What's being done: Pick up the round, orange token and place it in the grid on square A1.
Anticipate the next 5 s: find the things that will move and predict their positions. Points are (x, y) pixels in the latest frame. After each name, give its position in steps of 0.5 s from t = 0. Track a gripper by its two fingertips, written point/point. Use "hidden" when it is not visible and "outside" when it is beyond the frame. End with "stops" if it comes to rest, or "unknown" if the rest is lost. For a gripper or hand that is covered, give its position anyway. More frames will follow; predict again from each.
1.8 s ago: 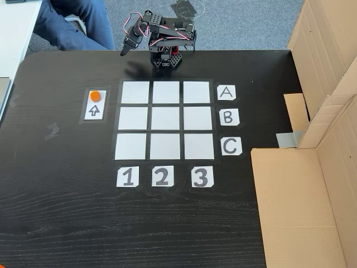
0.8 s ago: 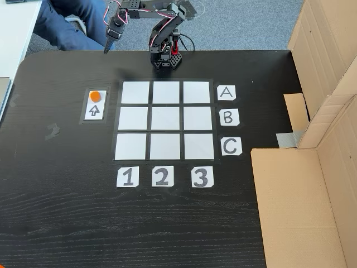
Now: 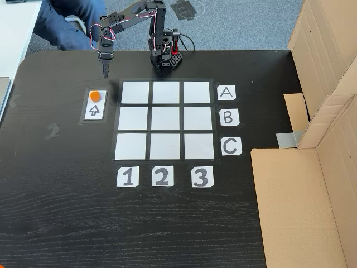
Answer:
gripper: (105, 67)/(105, 78) (97, 77)/(97, 87) (96, 87)/(97, 98) (96, 91)/(96, 103) (96, 92)/(95, 103) (96, 91)/(94, 102) (96, 90)/(94, 101) (98, 89)/(96, 100) (99, 91)/(96, 101) (97, 91)/(95, 101) (97, 91)/(95, 98)

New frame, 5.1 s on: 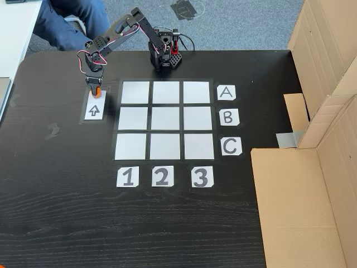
round orange token: (96, 92) (103, 82) (111, 71) (124, 71) (131, 78) (132, 84) (132, 88) (134, 90) stops
gripper: (97, 91)/(95, 97) (93, 85)/(91, 90) (105, 68)/(105, 73) (126, 69)/(127, 74) (131, 77)/(133, 82) (132, 83)/(134, 89) (131, 87)/(134, 92) (132, 88)/(135, 94) (133, 88)/(137, 96) (131, 88)/(136, 99) (110, 79)/(112, 90)

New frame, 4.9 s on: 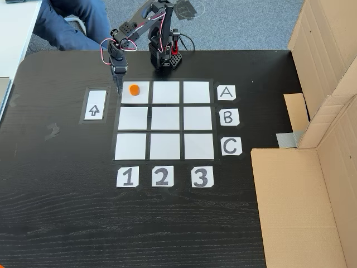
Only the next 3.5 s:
gripper: (115, 83)/(118, 94) (102, 52)/(101, 62) (111, 38)/(108, 43) (120, 40)/(118, 44) (120, 41)/(118, 44) (120, 45)/(119, 49) stops

